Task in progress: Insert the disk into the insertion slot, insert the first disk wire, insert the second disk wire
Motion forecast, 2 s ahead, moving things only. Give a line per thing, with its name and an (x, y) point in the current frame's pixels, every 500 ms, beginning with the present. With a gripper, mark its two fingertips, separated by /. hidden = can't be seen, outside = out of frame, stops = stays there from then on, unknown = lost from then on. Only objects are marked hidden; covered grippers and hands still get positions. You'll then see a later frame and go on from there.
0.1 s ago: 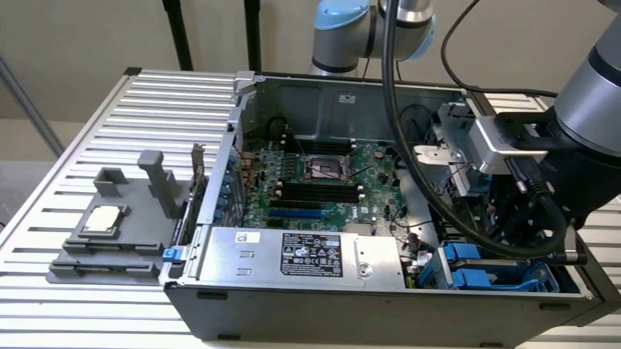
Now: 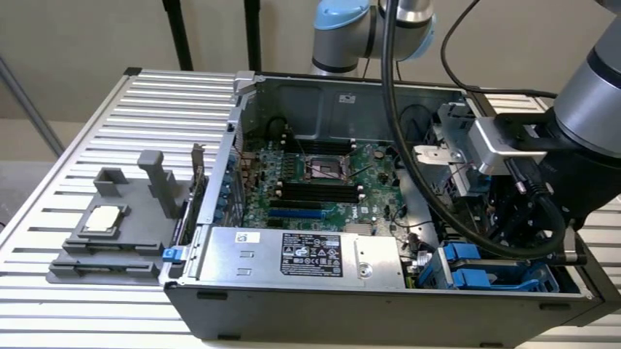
black disk drive: (480, 216) (495, 214) (505, 213) stops
gripper: (493, 242)/(495, 247) (492, 242)/(495, 248) (496, 233)/(501, 244) (483, 233)/(488, 245) (485, 237)/(486, 241)

